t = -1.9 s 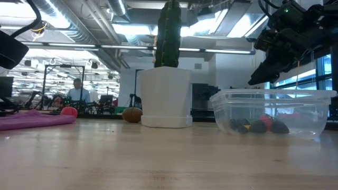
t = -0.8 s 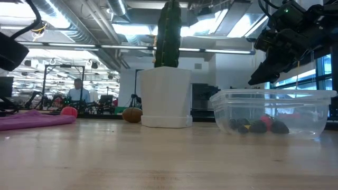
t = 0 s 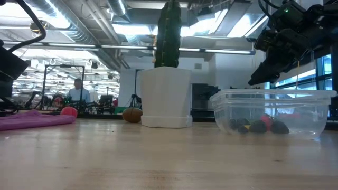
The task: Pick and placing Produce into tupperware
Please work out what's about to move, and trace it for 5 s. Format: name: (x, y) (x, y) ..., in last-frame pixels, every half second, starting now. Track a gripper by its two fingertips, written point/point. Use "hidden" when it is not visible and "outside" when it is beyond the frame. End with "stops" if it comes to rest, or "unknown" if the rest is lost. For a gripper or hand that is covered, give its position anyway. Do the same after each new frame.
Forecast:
orange toy fruit: hidden hidden (120, 42) (202, 30) (246, 60) (246, 89) (244, 101) (243, 101) (245, 105) (249, 119) (249, 118)
robot's left gripper: outside outside (132, 65)/(139, 33) (207, 40)/(218, 23) (249, 68)/(268, 60) (245, 100)/(263, 97) (242, 106)/(262, 104) (242, 105)/(261, 104) (243, 106)/(263, 104) (242, 76)/(261, 68) (161, 24)/(170, 9)
robot's right gripper: (253, 81)/(250, 87) (253, 81)/(250, 87) (253, 81)/(250, 87) (253, 81)/(249, 87) (254, 82)/(251, 88) (254, 82)/(251, 88) (255, 83)/(251, 88) (255, 83)/(251, 88) (255, 83)/(251, 89) (258, 86)/(254, 91) (262, 89)/(258, 95)

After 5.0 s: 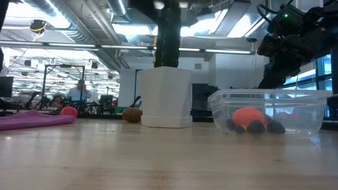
robot's left gripper: (161, 24)/(170, 9) (122, 3)/outside (117, 7)/outside (106, 14)/(114, 6) (92, 16)/(108, 12) (58, 57)/(79, 61) (62, 92)/(83, 93) (57, 109)/(80, 109) (56, 114)/(79, 113) (57, 117)/(80, 117) (56, 120)/(78, 120)
robot's right gripper: (262, 89)/(258, 95) (261, 89)/(257, 94) (261, 89)/(257, 94) (261, 89)/(257, 94) (257, 86)/(253, 91) stops

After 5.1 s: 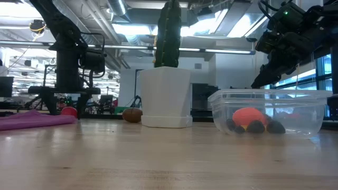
round pink-red toy fruit: (69, 114) (69, 114) (71, 113) (76, 109) (100, 63) (136, 9) (173, 13) (238, 31) (248, 77) (247, 99) (252, 105)
robot's left gripper: (56, 120)/(78, 119) (55, 119)/(78, 119) (58, 119)/(76, 119) (62, 120)/(76, 120) (96, 88)/(103, 74) (143, 0)/outside (179, 19)/(184, 3) (240, 37)/(256, 27) (245, 87)/(262, 83) (243, 100)/(262, 98) (243, 100)/(262, 98)

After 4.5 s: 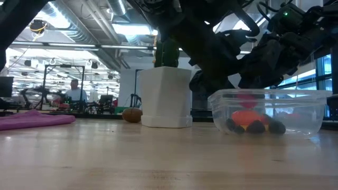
round pink-red toy fruit: (247, 99) (252, 105) (257, 111) (261, 116) stops
robot's left gripper: (243, 100)/(262, 98) (243, 100)/(262, 98) (256, 87)/(280, 81) (198, 47)/(208, 38) (128, 34)/(125, 32) (123, 36)/(123, 34) (121, 40)/(122, 37) (120, 29)/(124, 25) (122, 26)/(130, 21) (128, 63)/(131, 61) (127, 78)/(128, 78)
robot's right gripper: (258, 86)/(255, 92) (258, 86)/(255, 92) (259, 87)/(256, 93) (259, 88)/(256, 93) (259, 87)/(255, 93) (259, 87)/(255, 93) (259, 87)/(255, 93) (259, 88)/(255, 93) (254, 85)/(251, 90) stops

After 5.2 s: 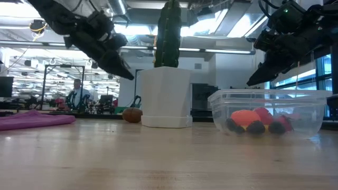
robot's left gripper: (134, 78)/(133, 79) (139, 97)/(136, 97) (137, 105)/(134, 107) (135, 115)/(133, 118) stops

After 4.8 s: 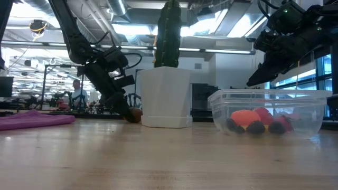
brown oval toy: (133, 115) (126, 109) hidden hidden hidden (256, 52) (260, 93) (261, 98) (261, 98) (267, 105) (275, 115)
robot's left gripper: (133, 117)/(134, 120) (125, 112)/(125, 113) (111, 77)/(109, 63) outside (239, 5)/outside (248, 58)/(267, 53) (250, 96)/(270, 94) (250, 101)/(273, 100) (250, 102)/(273, 100) (255, 99)/(279, 98) (247, 69)/(269, 65)
robot's right gripper: (250, 84)/(248, 88) (250, 84)/(248, 88) (250, 85)/(248, 88) (252, 86)/(249, 89) (257, 91)/(254, 95) (261, 94)/(257, 98) stops

